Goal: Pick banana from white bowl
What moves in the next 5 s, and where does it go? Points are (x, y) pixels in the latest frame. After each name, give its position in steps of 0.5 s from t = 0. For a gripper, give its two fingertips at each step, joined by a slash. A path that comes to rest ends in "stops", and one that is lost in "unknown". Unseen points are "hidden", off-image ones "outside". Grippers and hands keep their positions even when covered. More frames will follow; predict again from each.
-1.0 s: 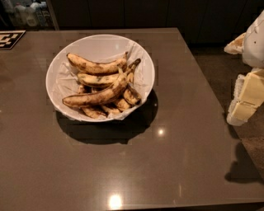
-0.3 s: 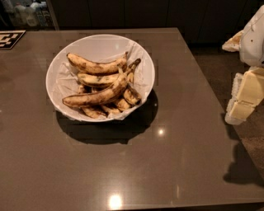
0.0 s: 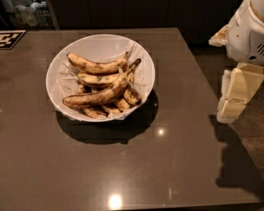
robot gripper: (224, 121)/(210, 42) (204, 120)/(178, 36) (175, 123)/(139, 35) (174, 122)/(137, 30) (174, 122)/(137, 30) (165, 121)/(129, 31) (140, 117)/(108, 32) (131, 112)/(102, 30) (119, 108)/(97, 35) (116, 110)/(100, 51) (115, 113)/(101, 63)

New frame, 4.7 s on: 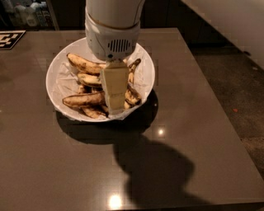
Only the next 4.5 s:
brown spotted banana: (100, 94) (100, 94) (100, 94) (100, 94) (100, 94) (100, 94) (100, 95) (100, 95) (98, 92) (95, 88)
robot gripper: (116, 113)/(101, 57) (115, 113)/(101, 66) (113, 111)/(100, 72) (111, 110)/(99, 76) (110, 109)/(99, 79) (108, 111)/(98, 84) (107, 107)/(99, 87) (106, 103)/(100, 90) (105, 100)/(99, 87) (103, 96)/(96, 82)

